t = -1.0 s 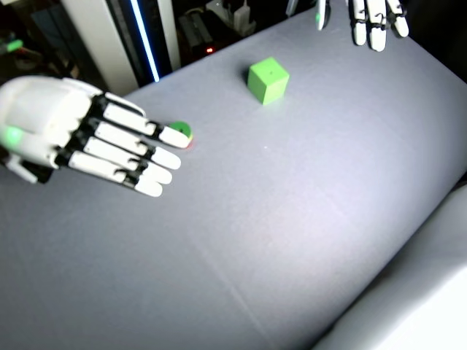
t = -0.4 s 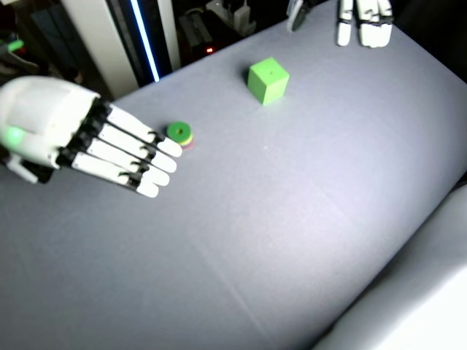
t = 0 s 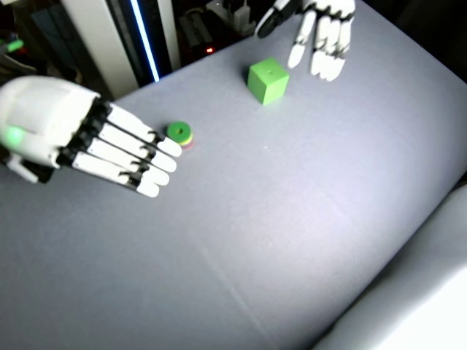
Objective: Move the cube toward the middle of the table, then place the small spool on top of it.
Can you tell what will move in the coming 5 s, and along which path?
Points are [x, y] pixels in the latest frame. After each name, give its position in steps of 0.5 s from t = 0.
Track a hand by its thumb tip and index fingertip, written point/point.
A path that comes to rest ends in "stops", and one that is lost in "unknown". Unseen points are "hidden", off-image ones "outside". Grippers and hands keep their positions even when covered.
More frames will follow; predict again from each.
green cube: [268, 81] [268, 81] [271, 85] [285, 101] [287, 127] [273, 145] [268, 148] stops
left robot hand: [139, 128]/[180, 152] [139, 130]/[180, 154] [139, 131]/[180, 155] [141, 132]/[181, 155] [145, 131]/[185, 154] [153, 128]/[193, 150] [156, 126]/[196, 148] [161, 120]/[203, 135] [168, 120]/[208, 125] [175, 122]/[212, 118] [175, 125]/[205, 122]
right robot hand: [259, 36]/[292, 66] [249, 55]/[266, 93] [267, 67]/[269, 103] [280, 84]/[285, 118] [282, 108]/[288, 147] [269, 126]/[274, 165] [259, 130]/[273, 173] [278, 110]/[303, 147] [292, 77]/[333, 102] [303, 42]/[361, 52] [303, 44]/[359, 54]

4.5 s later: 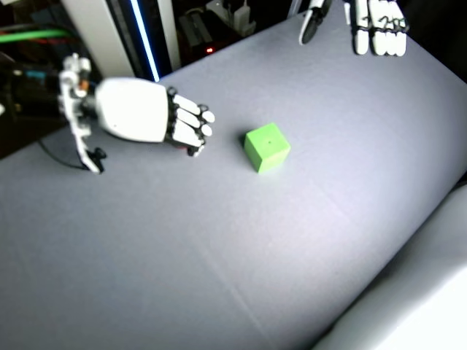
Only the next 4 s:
small multicolored spool: [180, 135] hidden hidden hidden hidden hidden hidden hidden [271, 136]
left robot hand: [175, 122]/[212, 118] [175, 125]/[205, 122] [175, 128]/[198, 126] [189, 128]/[207, 127] [226, 127]/[245, 125] [268, 126]/[286, 122] [268, 127]/[290, 121] [271, 118]/[303, 108] [275, 109]/[317, 95]
right robot hand: [303, 42]/[361, 52] [303, 44]/[359, 54] [303, 45]/[357, 55] [306, 47]/[356, 57] [310, 50]/[355, 58] [308, 50]/[353, 58] [307, 49]/[354, 58] [309, 48]/[356, 55] [310, 46]/[358, 52]

